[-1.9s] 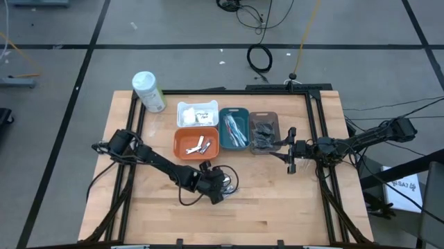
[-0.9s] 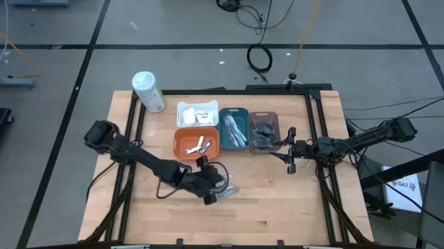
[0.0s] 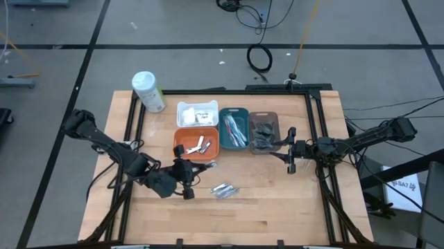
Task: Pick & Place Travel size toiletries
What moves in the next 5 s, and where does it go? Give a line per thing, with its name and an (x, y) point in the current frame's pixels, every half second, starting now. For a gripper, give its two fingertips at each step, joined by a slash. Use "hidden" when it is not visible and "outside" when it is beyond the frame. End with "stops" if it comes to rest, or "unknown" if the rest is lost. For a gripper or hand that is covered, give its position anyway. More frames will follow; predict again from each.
silver nail clipper: (211, 165) (216, 181) (201, 149) (192, 140) (192, 142) hidden hidden (186, 149) stops
robot's left gripper: (206, 166)/(207, 167) (212, 181)/(212, 182) (197, 151)/(198, 152) (191, 141)/(192, 143) (191, 143)/(193, 145) (192, 143)/(196, 148) (205, 161)/(206, 168) (216, 179)/(218, 186) (217, 183)/(220, 194) (217, 178)/(220, 187) (218, 181)/(220, 189)

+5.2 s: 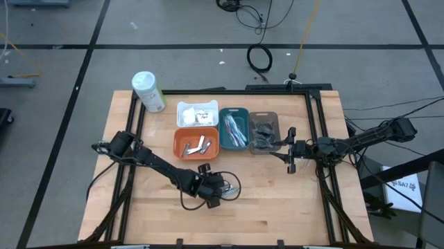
silver nail clipper: (219, 188) (219, 188) (219, 188) (219, 188) hidden hidden hidden (217, 170) (208, 158) (199, 147) (192, 144)
robot's left gripper: (218, 180)/(220, 188) (219, 182)/(221, 190) (219, 182)/(221, 190) (219, 183)/(220, 189) (219, 187)/(219, 189) (220, 188)/(220, 189) (221, 181)/(222, 182) (219, 175)/(219, 176) (216, 174)/(216, 175) (198, 145)/(198, 146) (193, 140)/(194, 141)

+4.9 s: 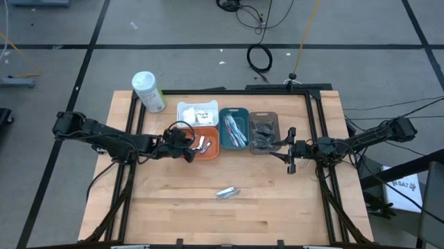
robot's left gripper: (193, 140)/(194, 141) (193, 140)/(195, 141) (192, 139)/(195, 142) (191, 138)/(196, 143) (209, 152)/(211, 157) (222, 181)/(223, 190) (232, 184)/(234, 192) (230, 184)/(232, 192) (222, 179)/(224, 186) stops

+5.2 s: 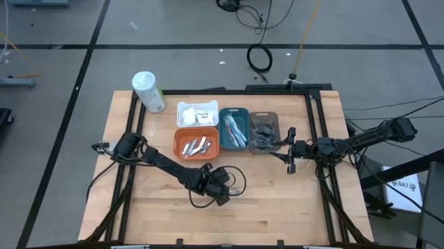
silver nail clipper: hidden hidden hidden hidden hidden (205, 166) (199, 148) (197, 147) (196, 147) (198, 148) (200, 150)
robot's left gripper: (219, 180)/(222, 187) (220, 182)/(221, 184) (220, 182)/(221, 184) (223, 178)/(224, 180) (212, 186)/(212, 188) (205, 167)/(205, 169) (196, 135)/(198, 137) (197, 139)/(199, 141) (197, 140)/(199, 142) (196, 140)/(201, 145) (210, 164)/(211, 173)

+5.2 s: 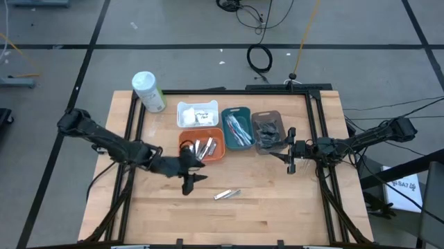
silver nail clipper: (223, 194) (223, 194) (223, 194) (223, 194) (223, 194) (223, 194) (220, 189) (210, 174) (200, 159) (192, 147) (193, 147)
robot's left gripper: (207, 166)/(208, 176) (218, 190)/(220, 201) (219, 190)/(221, 200) (218, 188)/(220, 198) (219, 192)/(220, 194) (219, 192)/(220, 194) (216, 183)/(216, 185) (217, 184)/(217, 186) (197, 153)/(198, 154) (192, 144)/(195, 146) (192, 144)/(195, 146)

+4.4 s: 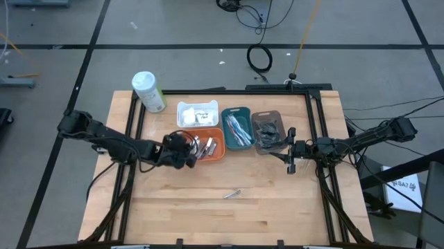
robot's left gripper: (193, 145)/(194, 146) (192, 144)/(195, 146) (211, 157)/(212, 160) (216, 176)/(216, 181) (235, 190)/(236, 202) (235, 192)/(236, 202) (234, 189)/(236, 197) (233, 192)/(235, 198) (233, 195)/(234, 196) stops

